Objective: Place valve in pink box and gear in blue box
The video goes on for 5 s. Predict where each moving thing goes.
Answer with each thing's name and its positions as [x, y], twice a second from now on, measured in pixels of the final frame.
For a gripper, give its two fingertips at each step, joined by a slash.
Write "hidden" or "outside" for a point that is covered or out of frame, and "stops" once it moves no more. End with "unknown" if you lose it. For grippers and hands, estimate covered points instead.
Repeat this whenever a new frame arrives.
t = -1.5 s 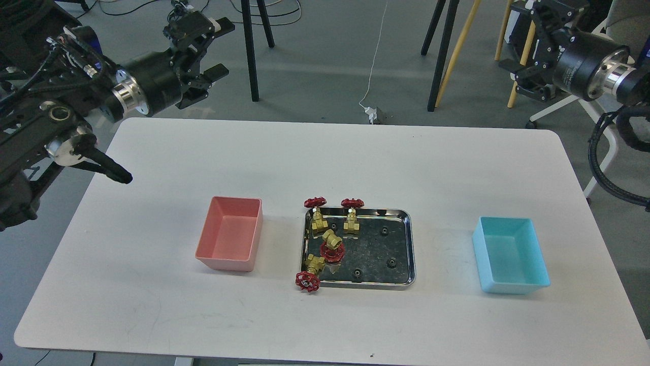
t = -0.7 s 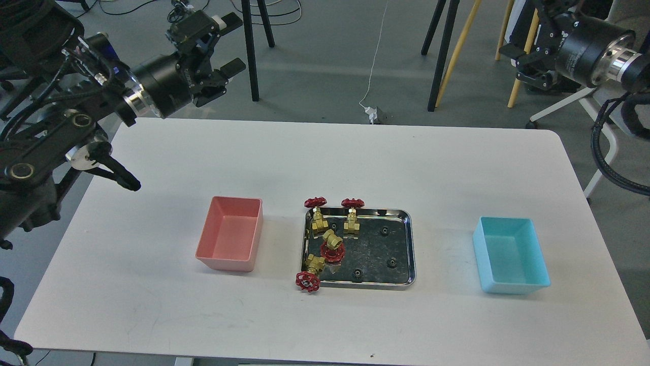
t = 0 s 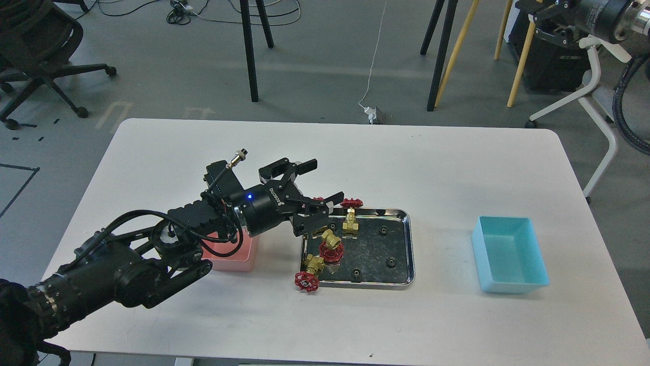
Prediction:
brass valve with red handwheel: [332, 246] [332, 246] [332, 246] [331, 246] [328, 244] [321, 210] [248, 188] [226, 222] [236, 239] [240, 250] [241, 252]
robot's left gripper: [340, 184]/[314, 157] [355, 230]/[330, 199] [351, 247]/[326, 218] [353, 244]/[333, 222] [345, 234]/[339, 228] [333, 200]/[328, 196] [250, 168]/[244, 166] [227, 203]/[219, 200] [245, 210]/[218, 200] [212, 130]/[183, 135] outside
robot's right gripper: outside outside outside/[516, 0] outside/[516, 4] outside/[517, 7] outside/[526, 6] outside/[519, 7] outside/[496, 12] outside/[494, 1] outside/[459, 32] [388, 192]/[417, 184]

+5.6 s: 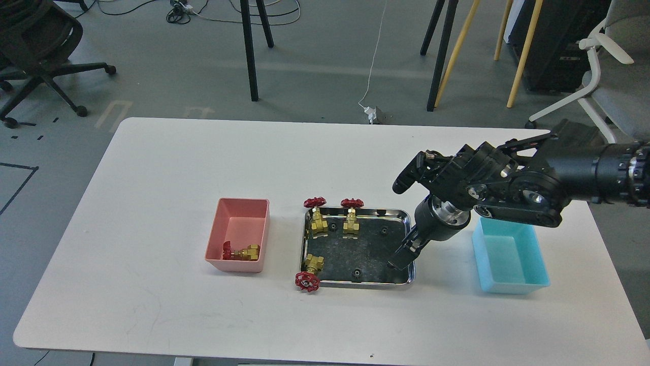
small black gear: [392, 262] hidden hidden hidden hidden hidden [391, 279] [391, 280] [390, 279] [387, 277] [385, 276]
robot's right gripper: [391, 263]/[412, 234] [380, 274]/[395, 249] [389, 266]/[402, 245] [391, 269]/[405, 249] [389, 273]/[402, 253] [391, 270]/[401, 255] [392, 270]/[400, 258] [394, 267]/[398, 261] [395, 263]/[396, 261] [391, 261]/[394, 256] [389, 262]/[397, 250]

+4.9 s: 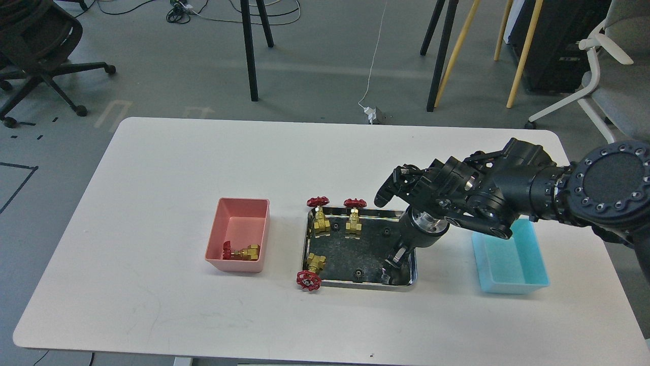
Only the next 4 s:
small black gear: [385, 278] [384, 276] [382, 277] [381, 278] [374, 263] [351, 228] [484, 219] [501, 247] [496, 258]
robot's right gripper: [389, 263]/[396, 251] [384, 257]/[394, 243] [383, 268]/[393, 253] [381, 264]/[388, 253] [385, 261]/[387, 258] [349, 223]/[351, 221] [484, 212]/[488, 211] [499, 244]/[521, 243] [480, 187]/[505, 190]

